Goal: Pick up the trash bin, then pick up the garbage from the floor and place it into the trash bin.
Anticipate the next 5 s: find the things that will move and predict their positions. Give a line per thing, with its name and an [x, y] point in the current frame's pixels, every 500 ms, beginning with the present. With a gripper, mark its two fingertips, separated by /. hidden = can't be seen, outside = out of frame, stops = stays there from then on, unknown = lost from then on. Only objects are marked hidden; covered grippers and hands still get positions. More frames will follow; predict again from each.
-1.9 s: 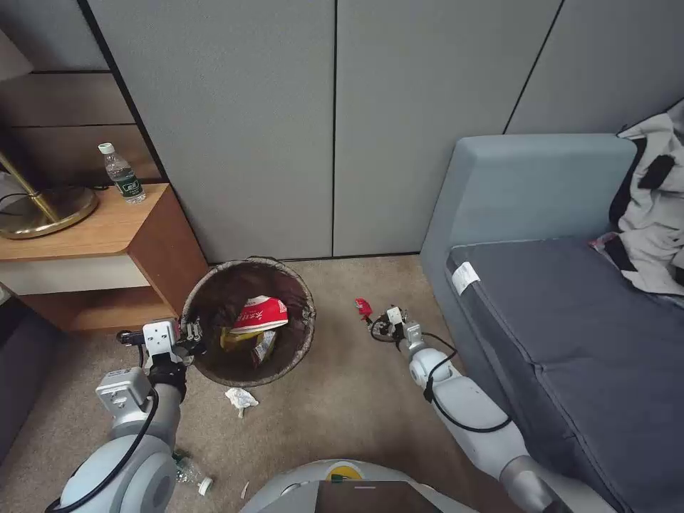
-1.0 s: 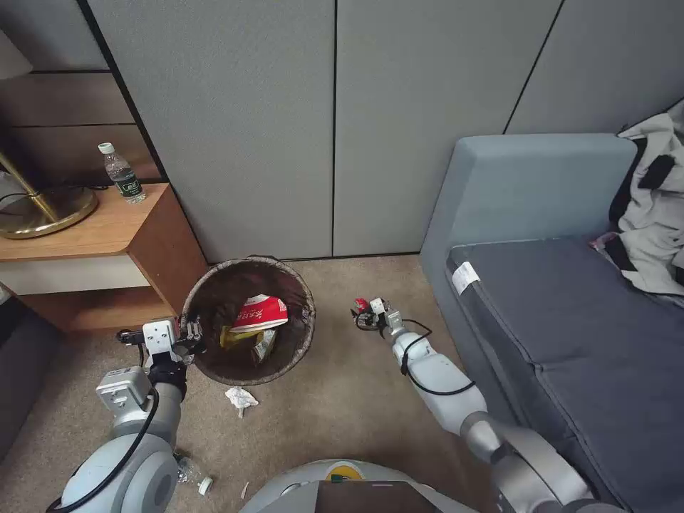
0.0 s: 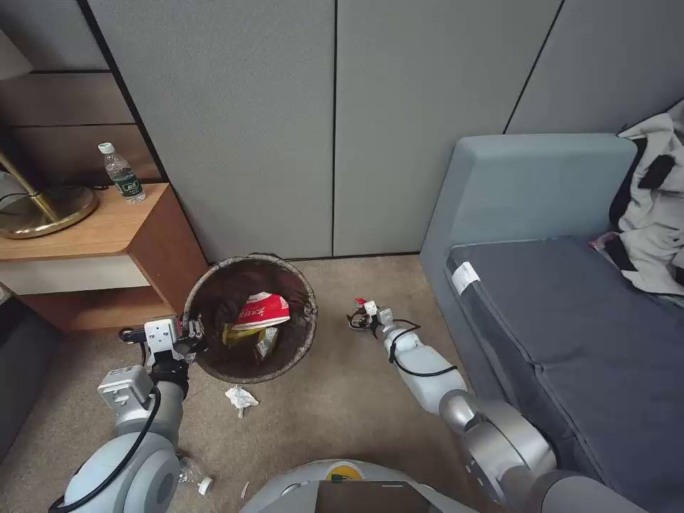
small red wrapper: [363, 308] [363, 308] [363, 308] [363, 308] [363, 308] [362, 308] [361, 308] [360, 310] [368, 295] [368, 287] [361, 280]
robot's right gripper: [369, 305]/[346, 315] [371, 307]/[347, 314] [372, 308]/[348, 314] [376, 310]/[351, 316] [376, 310]/[351, 315] [372, 314]/[355, 316] [365, 317]/[362, 318] [365, 317]/[365, 317] [372, 300]/[372, 300] [374, 287]/[374, 287] [366, 282]/[366, 282]

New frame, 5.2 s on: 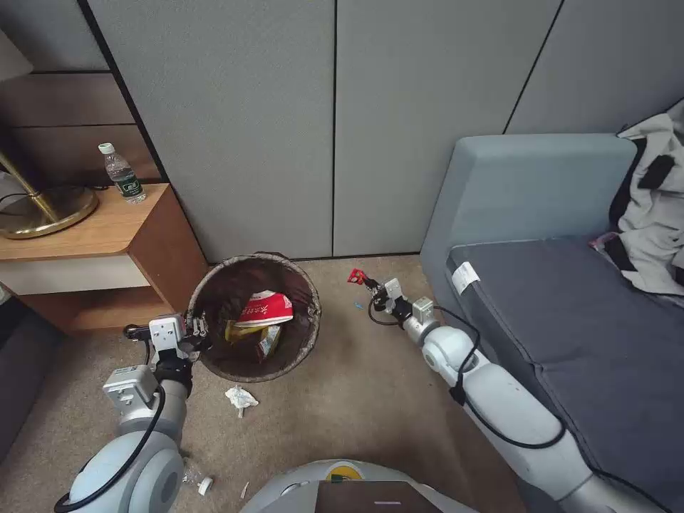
round trash bin with dark liner: [254, 317] [258, 325] [262, 331] [262, 333] [260, 331] [260, 330] stops
small red wrapper: [357, 277] [341, 262] [314, 252] [279, 261] [265, 302] [255, 332] [252, 347] stops
robot's left gripper: [201, 300]/[203, 299] [206, 304]/[208, 304] [211, 310]/[213, 309] [211, 310]/[214, 310] [211, 308]/[213, 308] [212, 306]/[214, 306] [212, 306]/[214, 306] [211, 306]/[213, 305] stops
robot's right gripper: [363, 278]/[363, 278] [348, 262]/[348, 262] [322, 247]/[322, 247] [286, 267]/[286, 267] [269, 313]/[269, 313] [270, 310]/[266, 317] [279, 288]/[260, 317] [309, 251]/[273, 291] [370, 234]/[330, 257] [429, 261]/[384, 276] [445, 280]/[398, 288]

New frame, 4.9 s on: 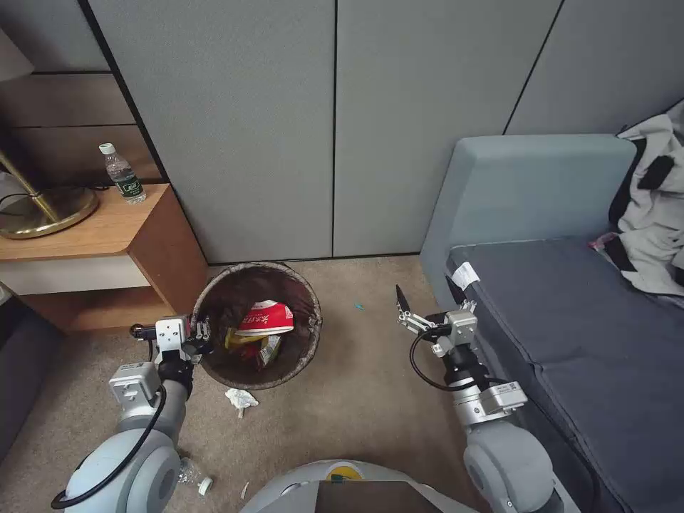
crumpled white tissue: [242, 400] [247, 396] [273, 385] [300, 375] [326, 373] [354, 374] [381, 376] [412, 388] [444, 403] [456, 413] [456, 413]
robot's right gripper: [445, 279]/[398, 288] [446, 277]/[398, 286] [443, 279]/[397, 287] [443, 279]/[397, 287] [443, 279]/[398, 286] [444, 279]/[399, 286] [443, 280]/[398, 286] [444, 279]/[399, 285] [445, 279]/[400, 285] [452, 284]/[408, 289] [474, 304]/[429, 310]

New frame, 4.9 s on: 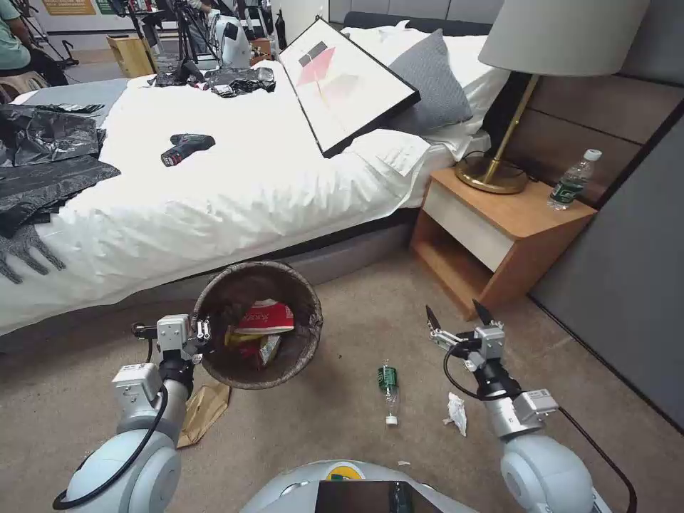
crumpled white tissue: [456, 413] [456, 413] [456, 413] [456, 413] [456, 413] [456, 413] [456, 413] [456, 413] [457, 407] [458, 401] [453, 386]
robot's right gripper: [470, 299]/[426, 305] [478, 329]/[437, 333] [486, 350]/[447, 352] [480, 366]/[446, 371] [472, 378]/[440, 385] [473, 398]/[441, 405] [471, 403]/[441, 410] [466, 404]/[439, 409] [462, 407]/[445, 410] [453, 408]/[450, 408] [453, 387]/[453, 387]

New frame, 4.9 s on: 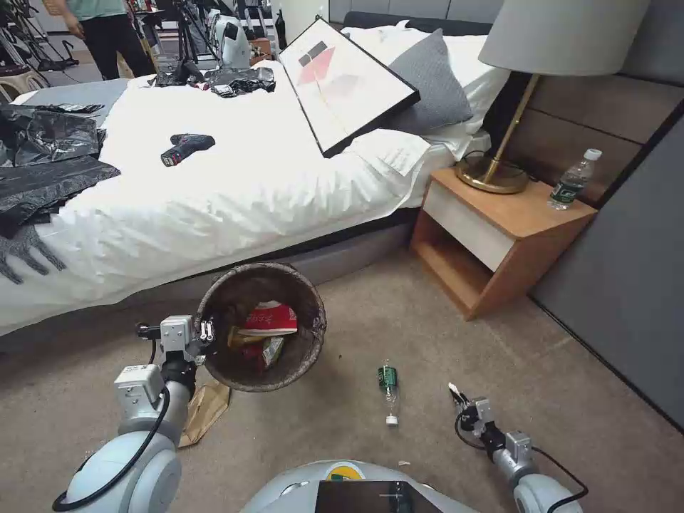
crumpled white tissue: [458, 396] [434, 342] [401, 291] [355, 282] [327, 286] [297, 302] [279, 310] [275, 328] [274, 337] stops
robot's right gripper: [453, 393]/[453, 393] [442, 339]/[442, 339] [395, 288]/[395, 289] [348, 281]/[348, 281] [322, 288]/[322, 288] [288, 309]/[288, 309] [272, 312]/[272, 312] [277, 298]/[262, 318] [284, 288]/[254, 329] [311, 266]/[279, 308] [372, 259]/[332, 284]

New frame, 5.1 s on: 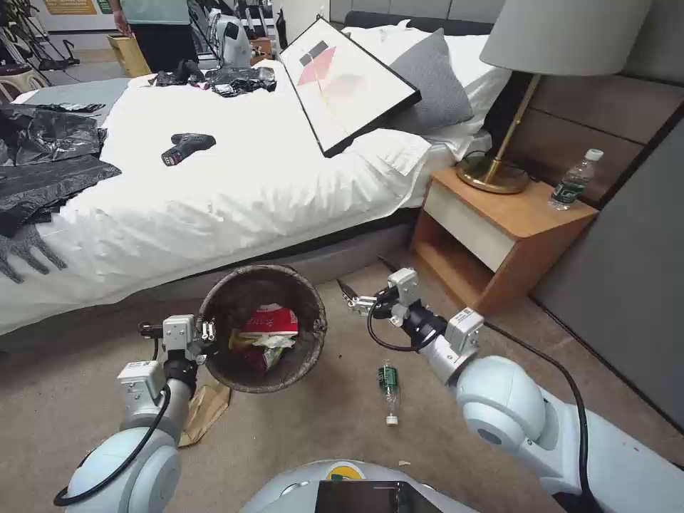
robot's right gripper: [382, 262]/[342, 283] [402, 293]/[363, 305] [411, 338]/[373, 342] [411, 359]/[373, 357] [408, 367]/[371, 364] [411, 368]/[376, 365] [414, 370]/[380, 367] [408, 371]/[374, 370] [405, 375]/[372, 375] stops

